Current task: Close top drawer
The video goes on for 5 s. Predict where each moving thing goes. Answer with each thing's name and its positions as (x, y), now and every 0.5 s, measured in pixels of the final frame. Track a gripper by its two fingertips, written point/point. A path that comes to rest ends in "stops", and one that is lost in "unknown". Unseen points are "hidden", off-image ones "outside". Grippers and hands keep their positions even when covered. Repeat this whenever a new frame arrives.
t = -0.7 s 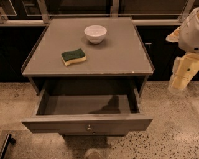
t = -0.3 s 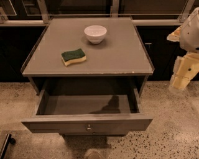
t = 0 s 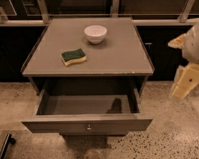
gray drawer with metal knob: (88, 108) (88, 108) (88, 108) (88, 108) (88, 108) (88, 108) (88, 108) (88, 108) (88, 106) (88, 103) (89, 100)
robot gripper with yellow fingers: (169, 44)/(173, 97) (171, 76)/(170, 130) (168, 101)/(162, 145) (163, 119)/(156, 146) (157, 129)/(158, 135) (151, 131)/(151, 136) (144, 133)/(144, 137) (137, 131)/(137, 135) (132, 124)/(133, 127) (131, 120)/(132, 123) (131, 112)/(131, 115)

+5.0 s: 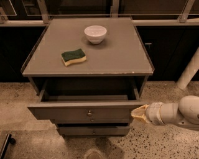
gray drawer with metal knob: (89, 100) (89, 100) (89, 98) (89, 95) (89, 94) (89, 93) stops
robot gripper with yellow fingers: (131, 112)/(131, 115) (131, 111)/(131, 114) (130, 108)/(130, 111) (130, 103)/(129, 106) (129, 100)/(129, 102) (129, 98)/(128, 100) (128, 96)/(127, 98) (130, 97)/(129, 100) (133, 99)/(132, 101) (135, 98)/(132, 104) (138, 94)/(130, 109)

